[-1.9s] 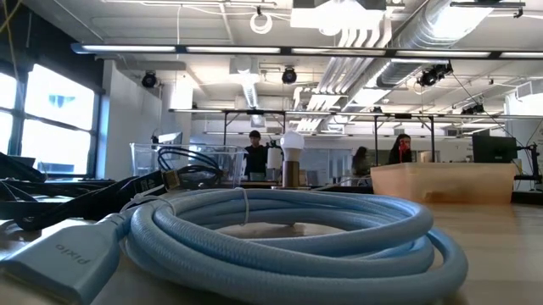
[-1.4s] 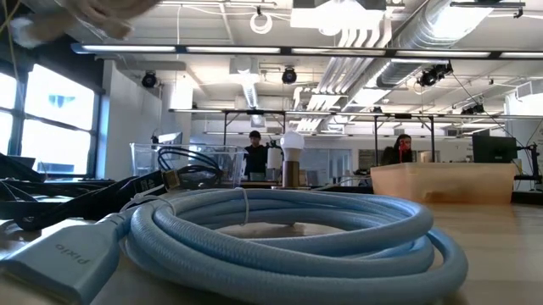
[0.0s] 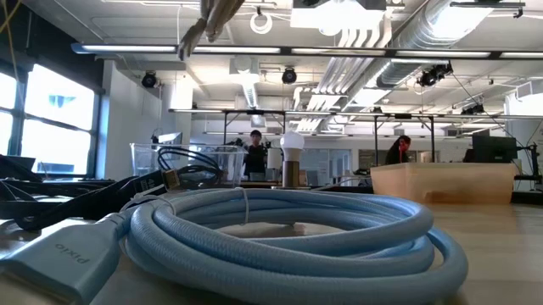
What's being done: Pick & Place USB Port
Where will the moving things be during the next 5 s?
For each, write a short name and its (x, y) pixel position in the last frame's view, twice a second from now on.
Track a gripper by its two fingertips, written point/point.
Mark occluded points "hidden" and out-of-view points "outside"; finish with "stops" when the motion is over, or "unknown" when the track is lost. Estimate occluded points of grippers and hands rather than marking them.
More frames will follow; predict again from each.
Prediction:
white coiled cable: (216, 7) (231, 14) (241, 13) (243, 6) (240, 7) (246, 17) (311, 44) (372, 82) (413, 122) (437, 151) (436, 165)
robot's right gripper: outside outside outside (280, 2)/(279, 6) outside outside (325, 64)/(325, 65) (387, 96)/(388, 95) (432, 117)/(433, 117) (450, 153)/(451, 152) (425, 159)/(433, 154)

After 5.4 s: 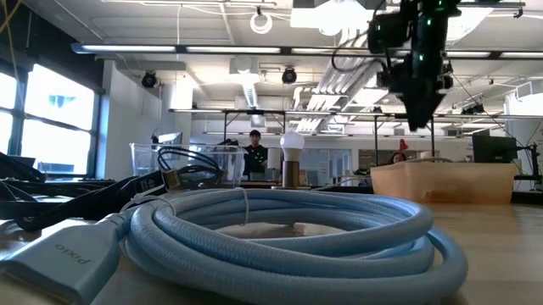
black cable: (75, 203) (75, 203) (75, 203) (75, 203) (75, 203) (75, 203) (128, 171) (176, 61) (170, 41) (166, 104) (172, 143)
robot's left gripper: outside (51, 76)/outside (86, 93)/(21, 104) (63, 152)/outside (3, 184)/outside (27, 225)/outside (90, 210)/(85, 212) (141, 51)/(140, 52) (165, 47)/(165, 48) (159, 114)/(159, 114) (163, 146)/(162, 148)
robot's right gripper: (415, 132)/(424, 129) (376, 82)/(382, 90) (355, 32)/(354, 50) (363, 21)/(360, 39) (363, 21)/(360, 38) (362, 22)/(360, 39) (360, 28)/(358, 44) (350, 63)/(351, 72) (353, 60)/(354, 69) (357, 51)/(357, 59) (358, 50)/(357, 58)

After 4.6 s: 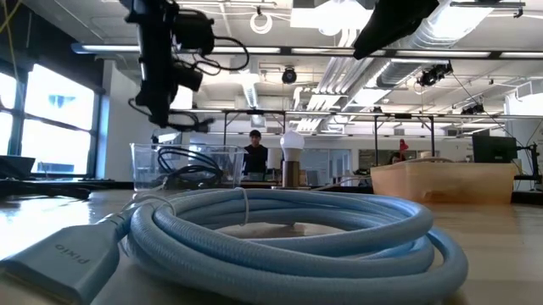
black cable: (168, 116) (173, 149) stops
light blue coiled cable: (267, 246) (267, 246) (267, 246) (267, 246) (267, 246) (267, 246) (277, 248) (292, 252) (302, 255) (271, 196) (227, 119)
robot's left gripper: (165, 125)/(165, 126) (167, 145)/(166, 148) (186, 111)/(183, 118) (202, 27)/(185, 15) (223, 88)/(195, 73) (233, 152)/(215, 142) (251, 150)/(237, 130) (244, 203)/(228, 187) (249, 223)/(233, 211) (249, 240)/(249, 240) (247, 239)/(247, 239)
robot's right gripper: (358, 50)/(357, 58) (358, 50)/(357, 58) (358, 50)/(357, 58) (376, 64)/(376, 70) (383, 54)/(381, 60) (385, 55)/(383, 61) stops

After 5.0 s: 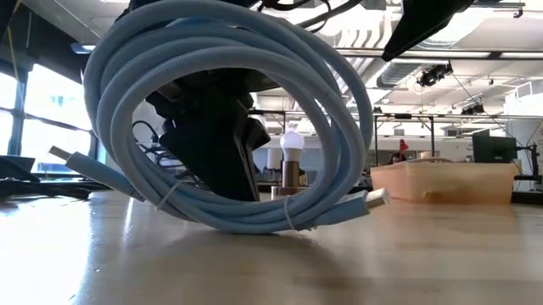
light blue coiled cable: (227, 119) (192, 137) (170, 148) (153, 180) (136, 212) (146, 223) (146, 223) (146, 223) (178, 179) (276, 58) hidden
robot's left gripper: (247, 239)/(247, 239) (222, 217)/(222, 217) (217, 209)/(217, 209) (192, 213)/(192, 213) (194, 199)/(194, 199) (201, 148)/(201, 148) (205, 149)/(195, 147) (209, 169)/(181, 166) (200, 231)/(186, 235) (302, 51)/(298, 54) outside
robot's right gripper: (389, 54)/(386, 60) (389, 57)/(386, 63) (387, 82)/(379, 87) (383, 72)/(372, 80) (383, 72)/(372, 79) (385, 73)/(374, 81) (386, 74)/(374, 81) (386, 74)/(375, 82) (387, 75)/(376, 83) (414, 11)/(391, 31) outside

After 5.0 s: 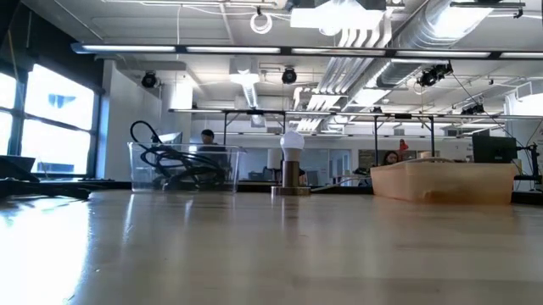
robot's right gripper: outside outside outside outside outside outside outside outside outside (346, 32)/(346, 31) (371, 121)/(371, 121)

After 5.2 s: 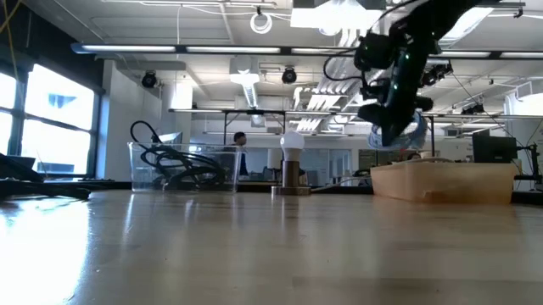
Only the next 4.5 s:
light blue coiled cable: (399, 132) (414, 163) (420, 171) stops
robot's right gripper: (385, 143)/(385, 143) (401, 171)/(405, 170) (384, 143)/(395, 139) (475, 93)/(481, 98) outside outside outside outside outside outside

